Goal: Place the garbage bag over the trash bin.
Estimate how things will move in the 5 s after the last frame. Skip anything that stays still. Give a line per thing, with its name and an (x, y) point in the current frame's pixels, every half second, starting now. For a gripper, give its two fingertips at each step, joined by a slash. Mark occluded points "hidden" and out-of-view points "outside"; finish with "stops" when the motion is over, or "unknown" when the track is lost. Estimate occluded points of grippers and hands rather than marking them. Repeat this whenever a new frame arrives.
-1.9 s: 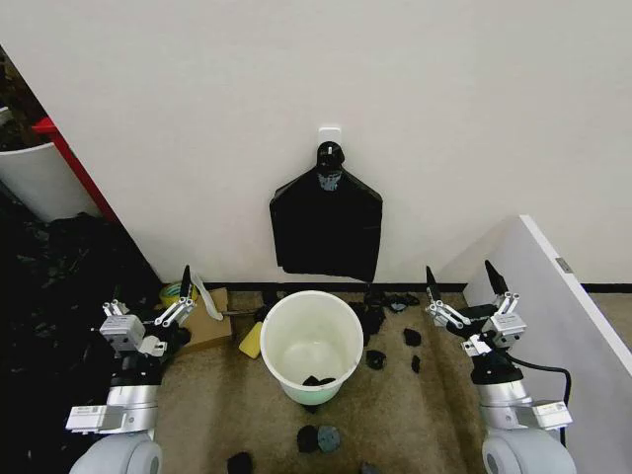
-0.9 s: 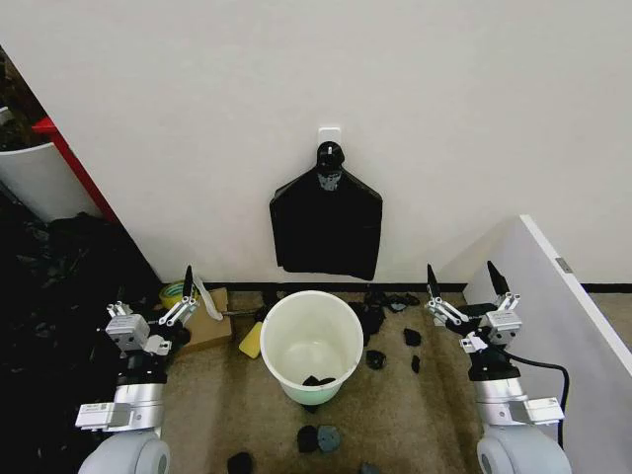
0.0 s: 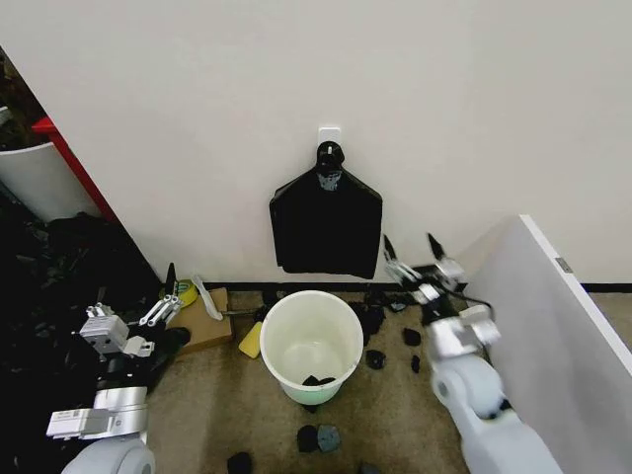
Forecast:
robot's right gripper: (423, 234)/(386, 237) (353, 204)/(325, 200) (331, 181)/(304, 177) (334, 192)/(307, 188) (329, 182)/(314, 174) (325, 173)/(321, 171) (335, 180)/(324, 169) (330, 174)/(325, 169) (326, 185)/(326, 185) (317, 263)/(317, 263) (311, 309)/(311, 309)

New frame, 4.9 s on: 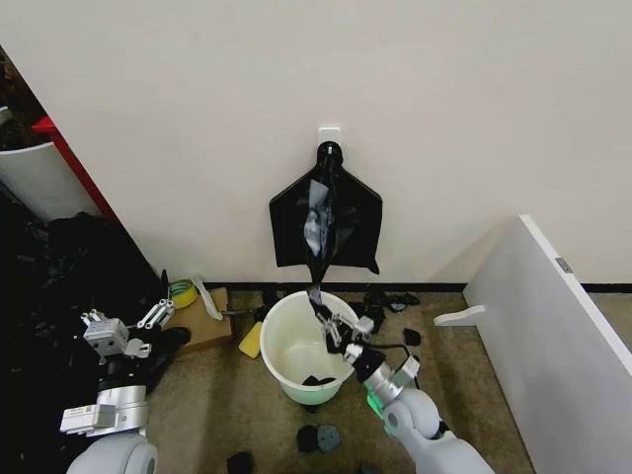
robot's right gripper: (312, 301)/(312, 301) (307, 334)/(307, 334) (309, 338)/(309, 338) (340, 304)/(329, 312) (361, 308)/(331, 314) (330, 251)/(294, 269) (328, 244)/(305, 252) (348, 246)/(320, 253) (343, 249)/(326, 253) (340, 249)/(323, 254) (338, 252)/(333, 253)

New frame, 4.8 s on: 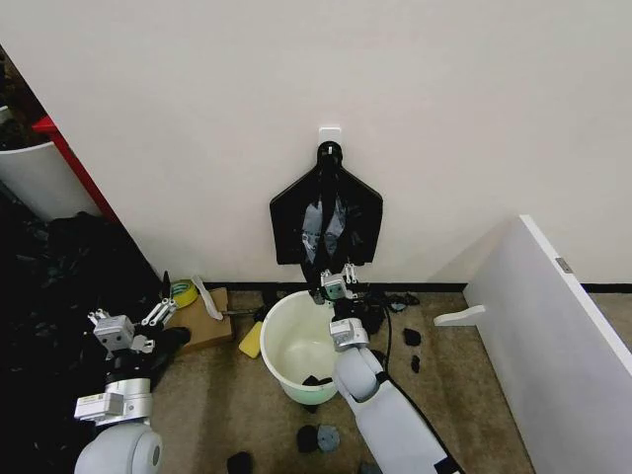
black garbage bag: (325, 225) (325, 225) (325, 226) (323, 227) (325, 228) (325, 228) (325, 228) (320, 229) (312, 229) (307, 234) (310, 255)
robot's left gripper: (112, 282)/(164, 275) (113, 276)/(165, 269) (181, 234)/(223, 246) (253, 226)/(283, 238) (286, 234)/(306, 245) (292, 235)/(309, 246) (295, 236)/(308, 244) (297, 236)/(303, 240) (286, 236)/(286, 236) (254, 225)/(254, 225) (232, 234)/(232, 234)
robot's right gripper: (340, 250)/(328, 254) (336, 252)/(336, 252) (327, 240)/(327, 240) (324, 241)/(323, 241) (327, 242)/(327, 242) (325, 242)/(325, 242) (326, 243)/(326, 243) (326, 244)/(326, 244) (341, 256)/(341, 256) (350, 271)/(350, 271) (375, 277)/(375, 277)

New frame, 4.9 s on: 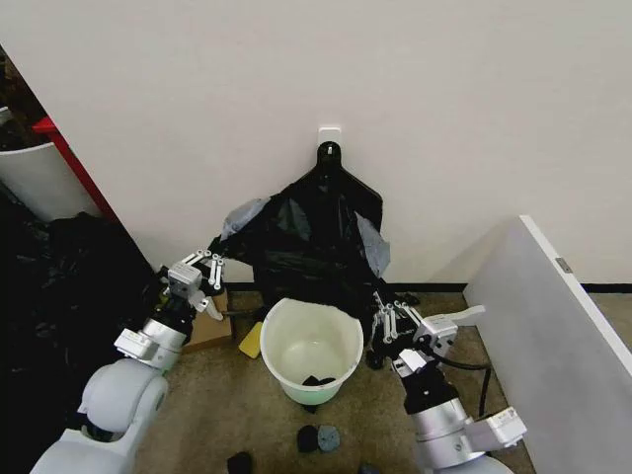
black garbage bag: (309, 249) (314, 280) (323, 304) (320, 329) (317, 337) (312, 348) (306, 360) (303, 367) (305, 368) (303, 371) (302, 374)
robot's left gripper: (227, 231)/(228, 231) (249, 263)/(249, 263) (274, 296)/(274, 296) (282, 323)/(282, 323) (274, 324)/(274, 324) (258, 331)/(259, 331) (246, 356)/(247, 356) (240, 363)/(240, 363) (246, 368)/(247, 368) (247, 370)/(250, 372) (235, 365)/(257, 379)
robot's right gripper: (373, 275)/(373, 275) (369, 299)/(368, 299) (375, 313)/(375, 313) (372, 357)/(372, 357) (368, 374)/(367, 375) (365, 389)/(365, 389) (366, 401)/(366, 401) (365, 393)/(364, 393) (363, 384)/(363, 384) (365, 386)/(359, 391) (381, 380)/(357, 399)

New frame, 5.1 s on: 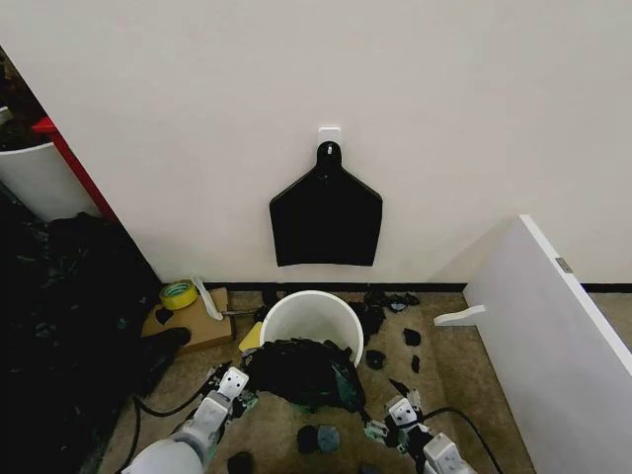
black garbage bag: (302, 374) (303, 375) (303, 376) (303, 376) (303, 376) (303, 376) (303, 376) (303, 376) (303, 376) (310, 383) (316, 387)
white trash bin: (312, 347) (312, 347) (312, 347) (312, 347) (312, 347) (312, 347) (312, 347) (312, 347) (312, 347) (325, 352) (337, 356)
robot's left gripper: (228, 365)/(255, 382) (216, 372)/(253, 395) (266, 373)/(300, 399) (307, 371)/(333, 411) (313, 369)/(342, 403) (317, 373)/(348, 408) (323, 360)/(352, 412) (213, 253)/(253, 270) (186, 259)/(228, 266) (184, 265)/(227, 270) (198, 276)/(240, 279)
robot's right gripper: (388, 385)/(358, 406) (386, 389)/(350, 418) (386, 379)/(359, 416) (384, 377)/(357, 413) (382, 379)/(355, 416) (371, 370)/(348, 417) (393, 280)/(360, 293) (334, 277)/(312, 300) (332, 290)/(321, 308) (337, 303)/(334, 306) (384, 333)/(383, 333)

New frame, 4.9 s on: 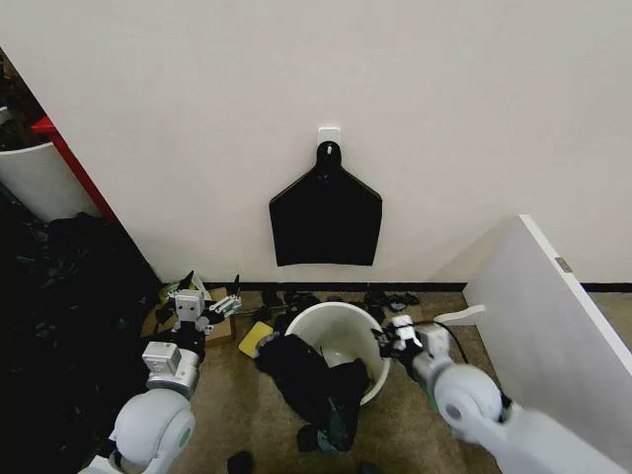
black garbage bag: (315, 389) (318, 379) (321, 369) (323, 360) (323, 360) (323, 359) (324, 353) (328, 347) stops
white trash bin: (336, 356) (342, 356) (349, 356) (354, 356) stops
robot's left gripper: (191, 273)/(234, 276) (206, 283)/(249, 285) (205, 288)/(248, 290) (213, 307)/(253, 308) (204, 318)/(243, 318) (204, 315)/(244, 315) (229, 320)/(266, 319) (274, 331)/(307, 329) (295, 343)/(331, 345) (301, 338)/(337, 341) (288, 334)/(325, 337)
robot's right gripper: (371, 328)/(370, 328) (405, 344)/(404, 343) (396, 362)/(395, 362) (400, 324)/(378, 321) (346, 317)/(306, 324) (344, 330)/(319, 335) (354, 334)/(351, 335) (367, 331)/(367, 331) (376, 332)/(376, 332) (369, 341)/(369, 341) (368, 340)/(368, 340)

